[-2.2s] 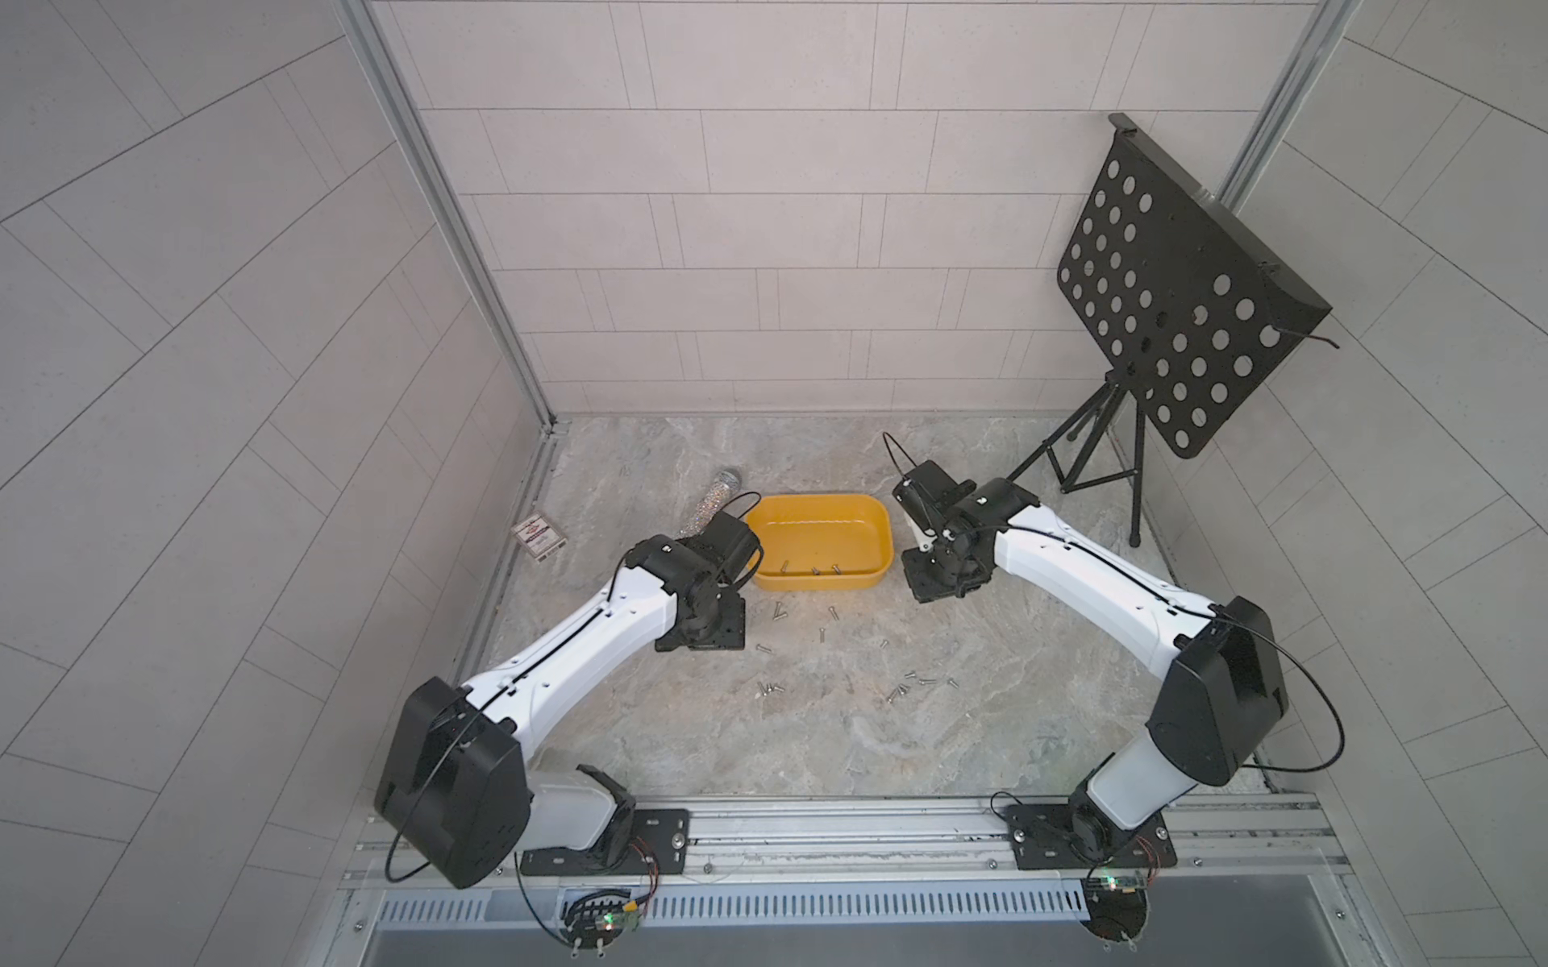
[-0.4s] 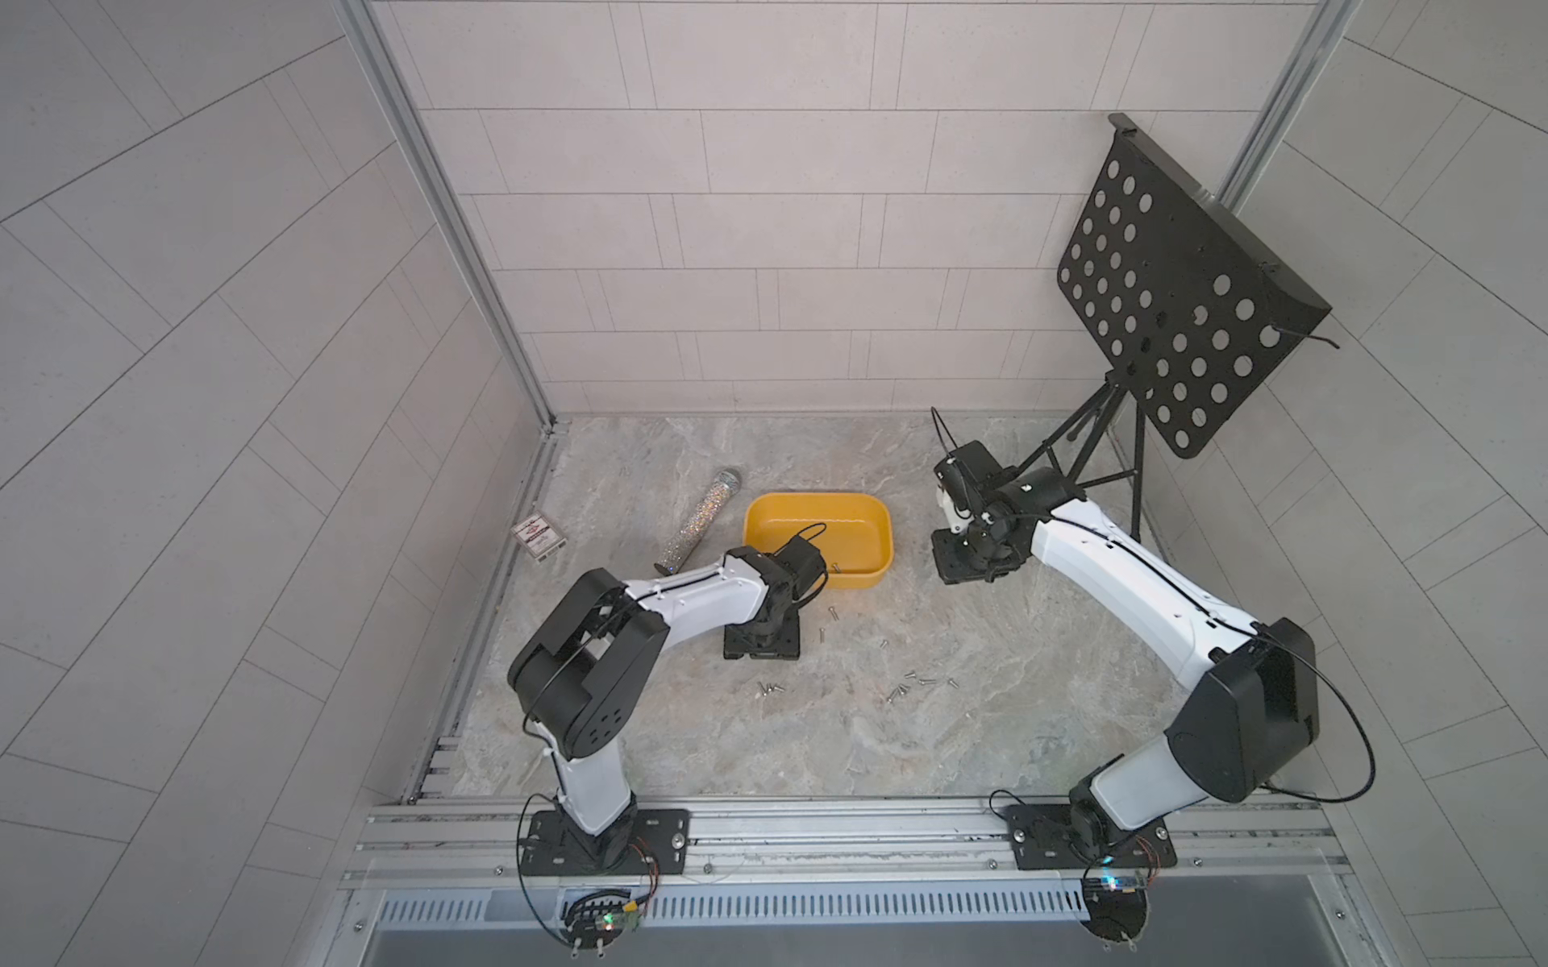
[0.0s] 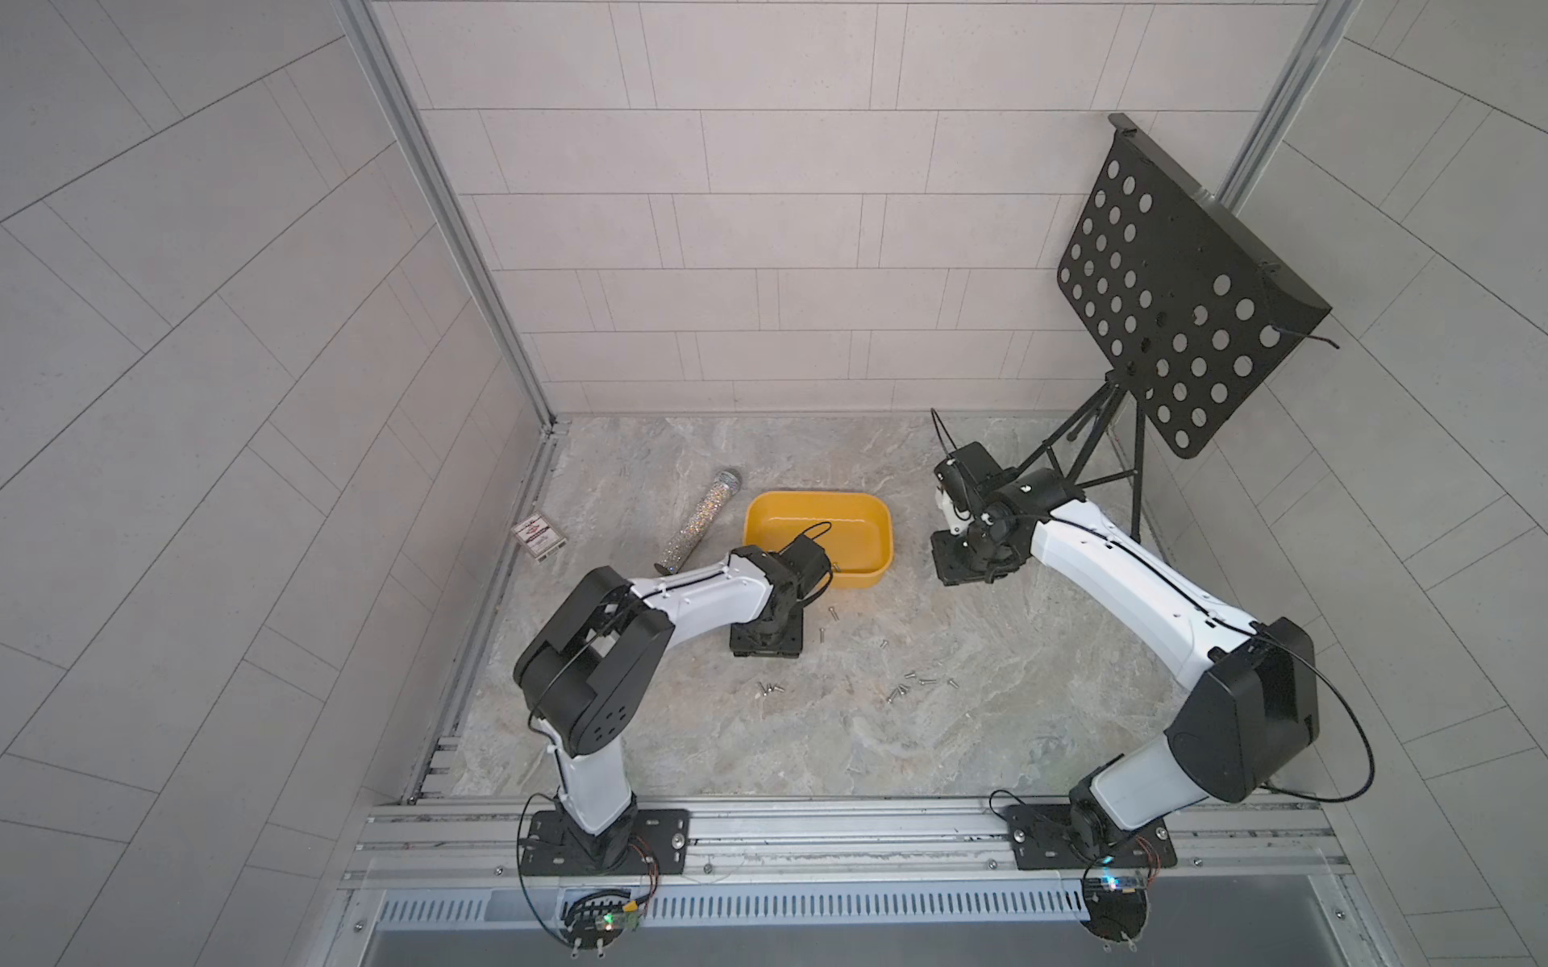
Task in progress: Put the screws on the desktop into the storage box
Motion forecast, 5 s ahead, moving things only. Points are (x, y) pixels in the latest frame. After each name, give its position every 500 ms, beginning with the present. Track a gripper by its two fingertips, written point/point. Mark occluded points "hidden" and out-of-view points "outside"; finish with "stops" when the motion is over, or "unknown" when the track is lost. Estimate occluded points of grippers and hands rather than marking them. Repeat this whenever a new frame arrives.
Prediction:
left gripper: (755, 653)/(789, 653) (761, 655)/(784, 655) (764, 657)/(777, 657) (753, 658)/(765, 658) (770, 601)/(782, 601) (776, 579)/(792, 579) (782, 559)/(802, 559) (780, 542)/(805, 542) (737, 548)/(765, 548) (697, 554)/(729, 554) (685, 561)/(717, 561)
right gripper: (946, 580)/(980, 578) (946, 580)/(980, 578) (946, 580)/(980, 578) (946, 580)/(980, 578) (946, 580)/(980, 578) (948, 579)/(982, 577) (951, 579)/(985, 576) (954, 581)/(988, 578) (961, 602)/(995, 601) (968, 622)/(1002, 622) (972, 631)/(1006, 631)

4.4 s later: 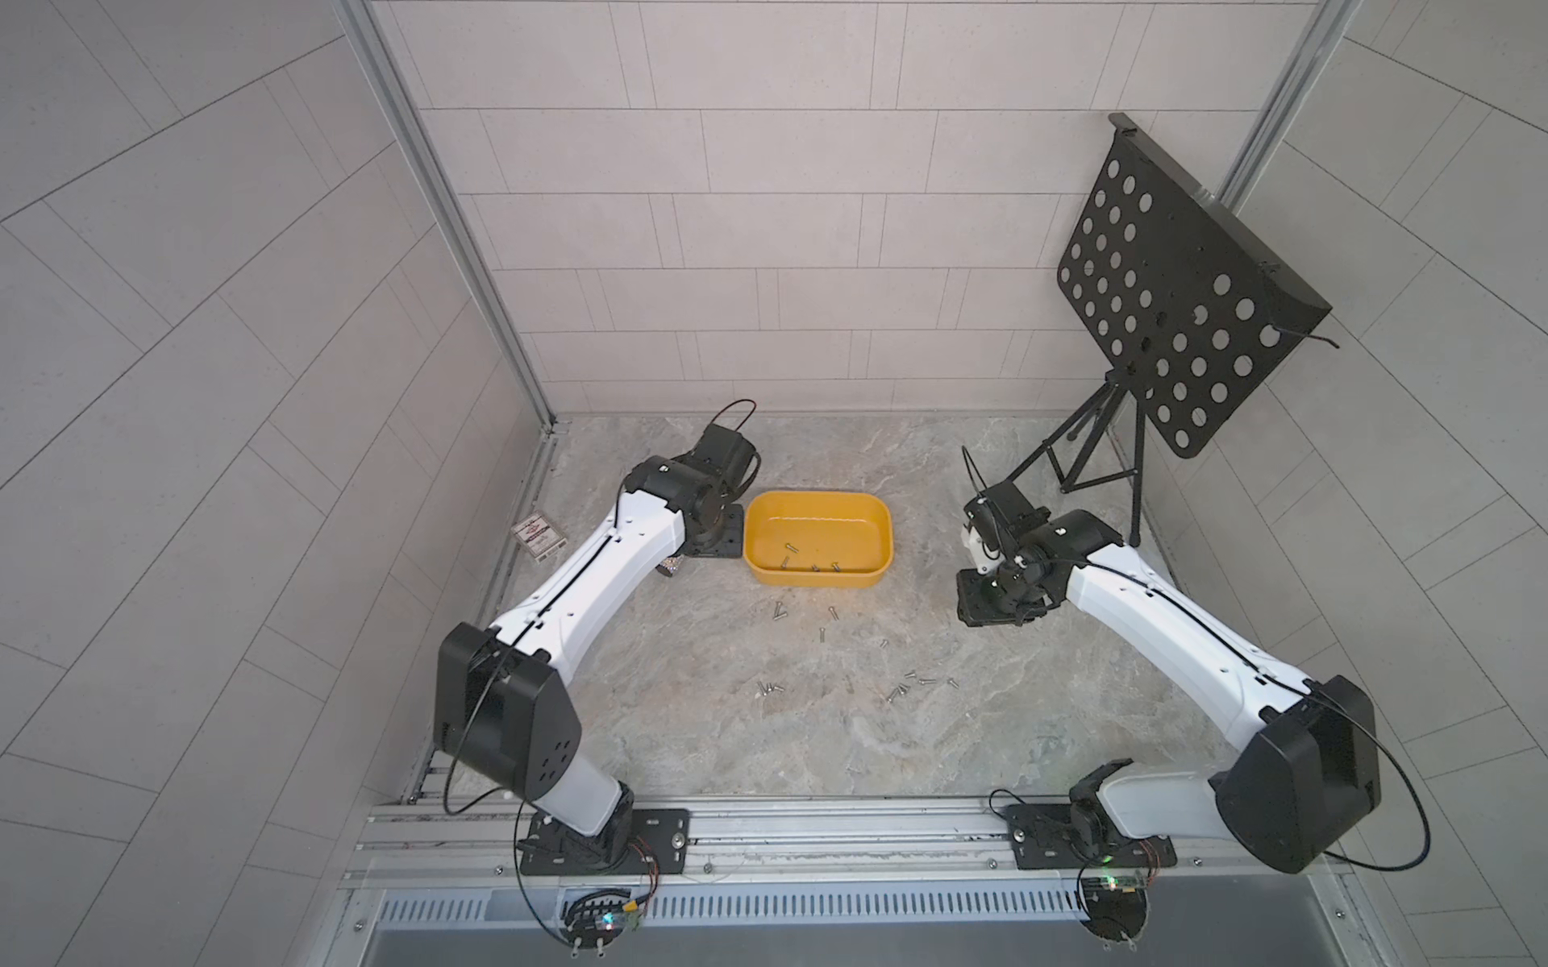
left gripper: (699, 554)/(731, 554) (687, 560)/(718, 560) (675, 567)/(706, 567) (666, 571)/(697, 571) (658, 574)/(689, 574) stops
right gripper: (967, 621)/(1001, 621) (972, 630)/(1006, 630) (976, 639)/(1010, 639) (970, 650)/(1004, 650) (961, 661)/(995, 661) (951, 672)/(984, 670) (946, 682)/(977, 677) (943, 684)/(972, 679) (948, 684)/(965, 682) (948, 682)/(960, 679) (931, 645)/(943, 643)

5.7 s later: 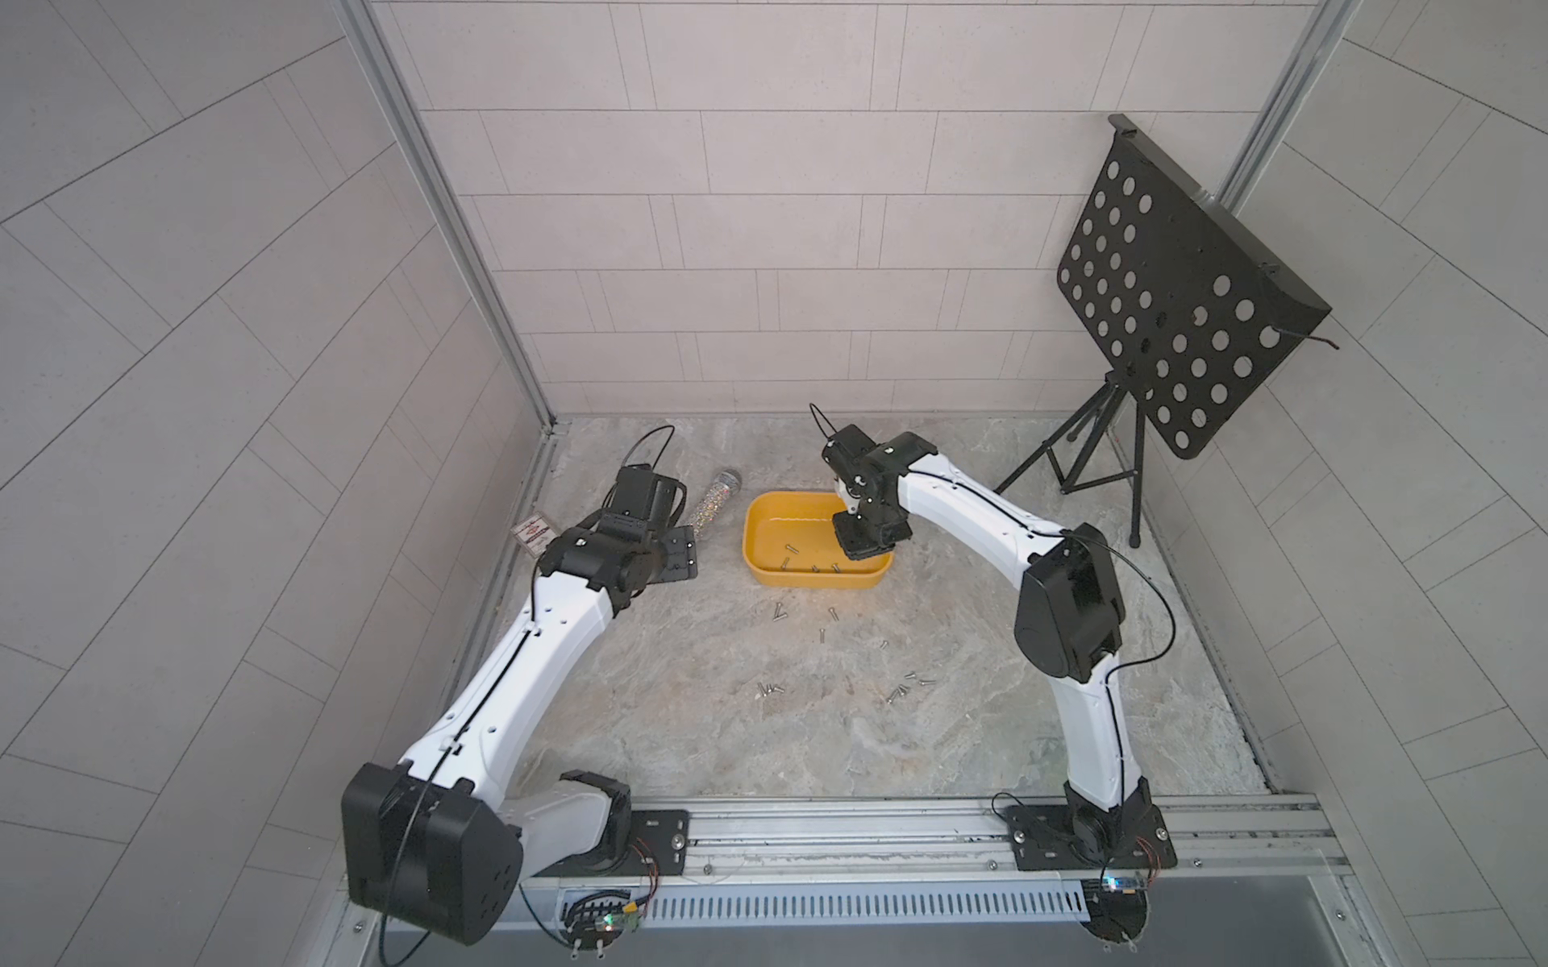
left gripper: (655, 575)/(687, 575) (655, 575)/(687, 575) (656, 575)/(687, 575) (658, 575)/(689, 575) (682, 605)/(714, 606) (713, 648)/(745, 650) (732, 676)/(763, 677) (741, 684)/(772, 683) (749, 692)/(781, 689) (751, 699)/(783, 697) (751, 707)/(781, 703)
right gripper: (856, 556)/(868, 554) (844, 555)/(862, 550) (838, 552)/(861, 545) (856, 546)/(885, 539) (902, 554)/(935, 550) (933, 566)/(967, 565) (943, 579)/(977, 579) stops

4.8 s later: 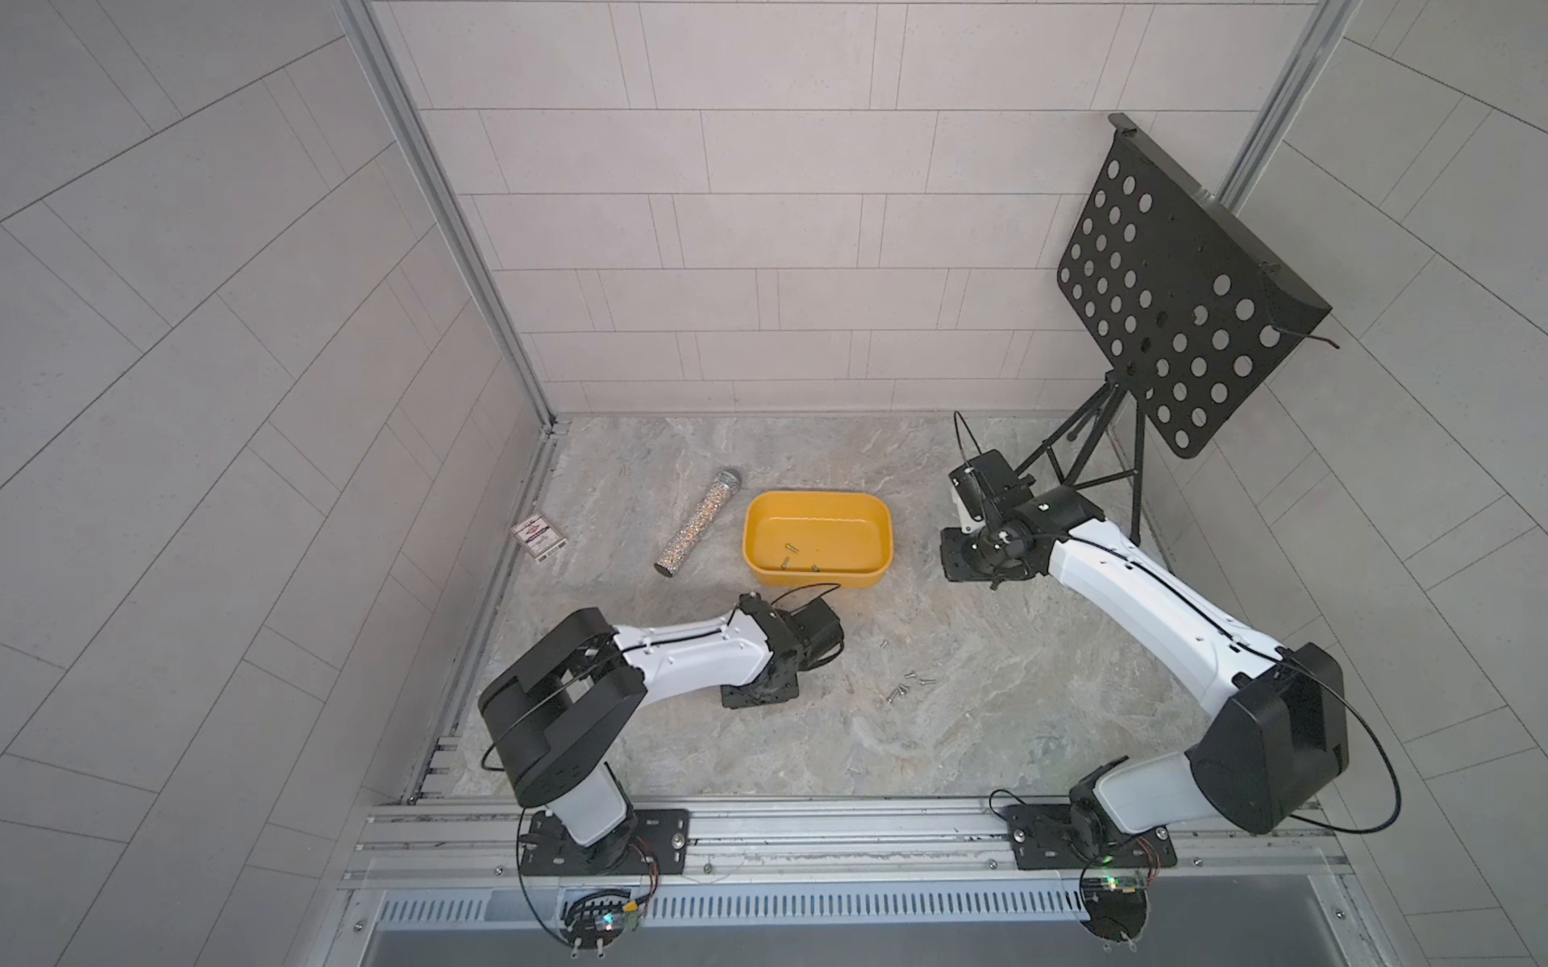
left gripper: (750, 703)/(781, 701) (751, 713)/(779, 708) (748, 720)/(771, 716) (751, 721)/(765, 718) (751, 710)/(763, 707) (769, 641)/(783, 638) (783, 556)/(804, 554) (747, 587)/(779, 585) (728, 650)/(759, 648) (759, 670)/(791, 670) (771, 687)/(796, 687)

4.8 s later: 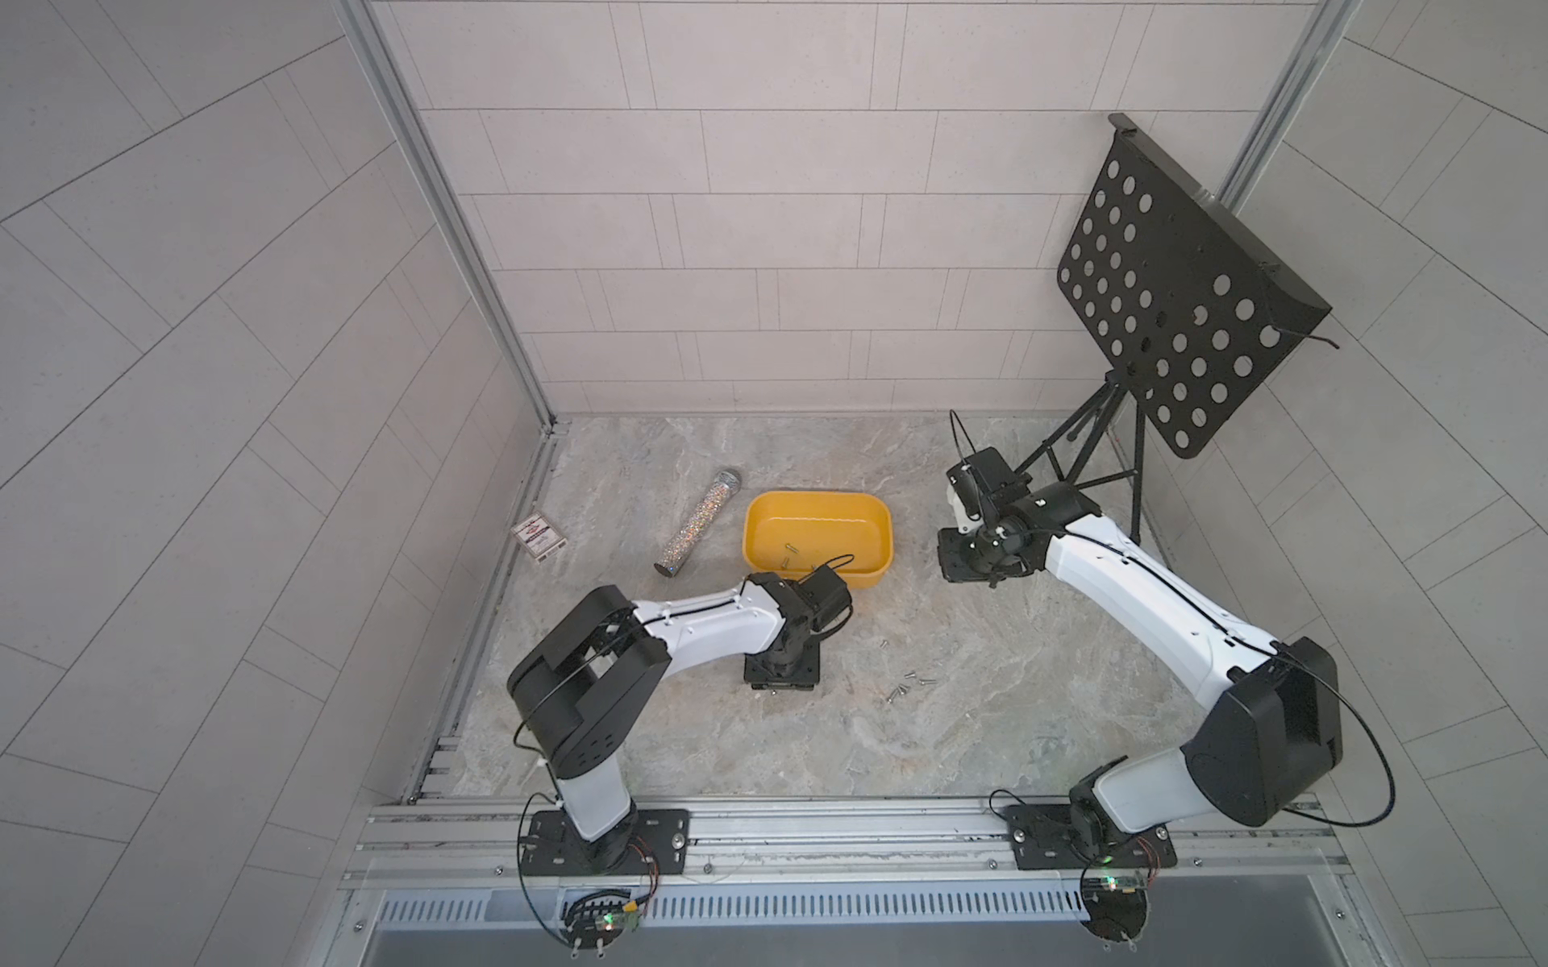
left gripper: (769, 687)/(798, 687) (774, 687)/(792, 687) (777, 676)/(789, 676) (789, 619)/(802, 619) (802, 554)/(814, 554) (794, 545)/(809, 545) (788, 548)/(815, 548) (772, 540)/(804, 540) (718, 555)/(749, 555) (685, 568)/(717, 568) (679, 565)/(710, 565)
right gripper: (948, 578)/(982, 578) (948, 578)/(982, 578) (948, 578)/(982, 578) (948, 578)/(982, 578) (948, 578)/(982, 578) (947, 578)/(981, 578) (943, 580)/(977, 578) (945, 586)/(979, 585) (951, 620)/(985, 620) (943, 659)/(977, 657) (943, 685)/(975, 677)

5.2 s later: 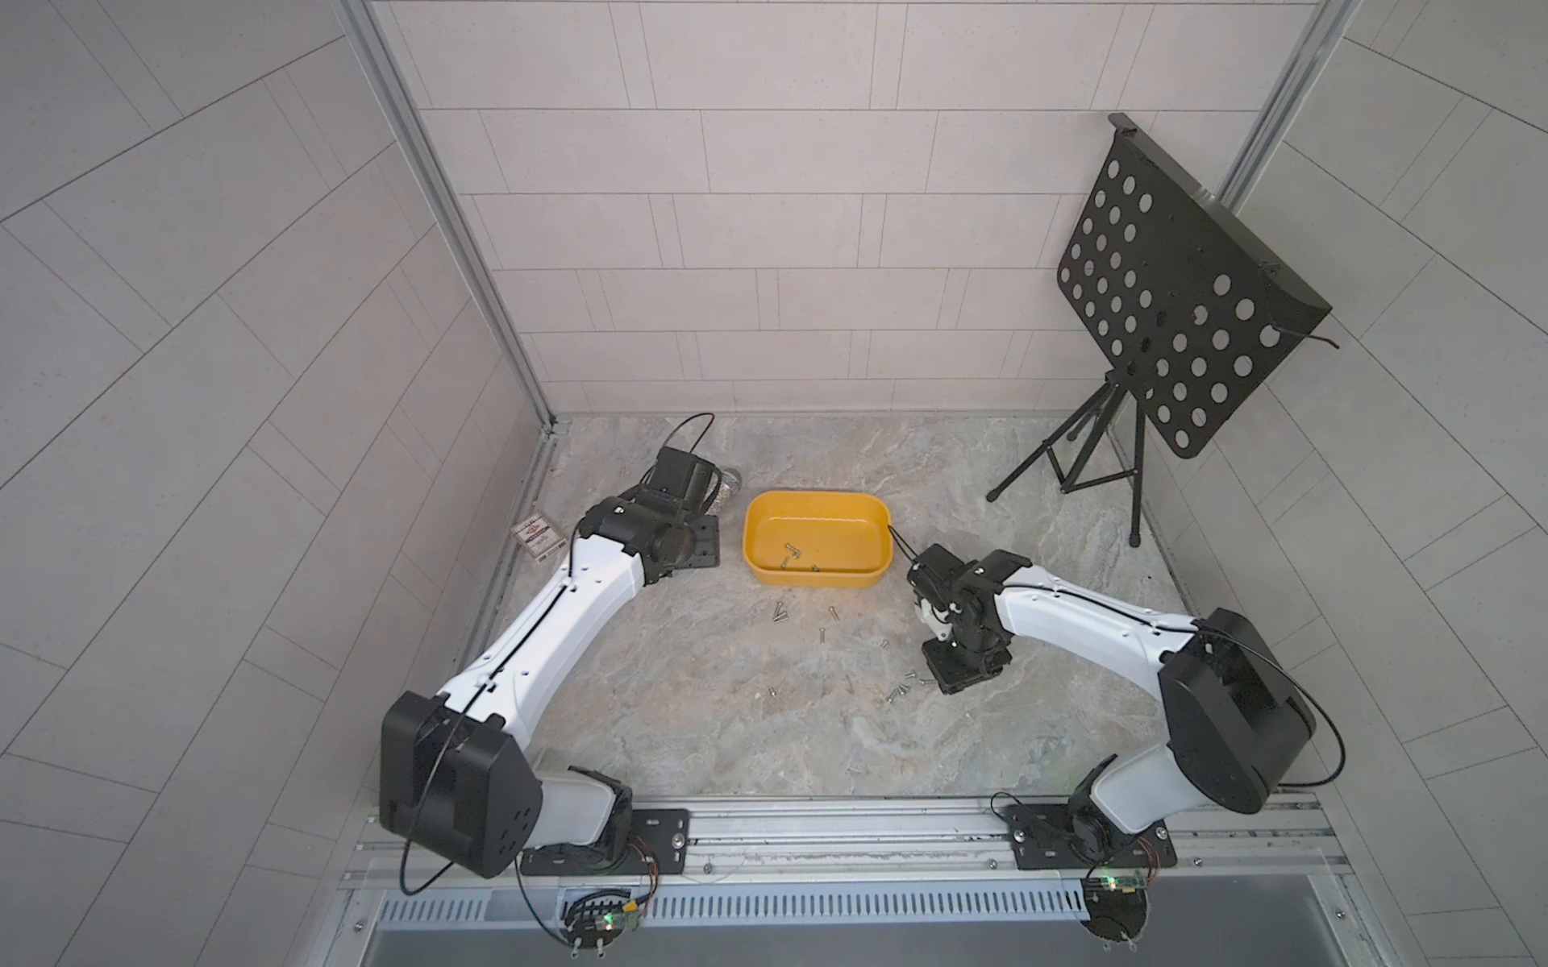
right gripper: (943, 691)/(975, 682) (930, 693)/(958, 680) (921, 689)/(946, 675) (920, 688)/(937, 677) (921, 687)/(934, 679) (931, 687)/(943, 681) (966, 710)/(979, 711) (989, 741)/(1001, 747) (995, 760)/(1007, 767) (986, 759)/(998, 767) (968, 726)/(980, 731)

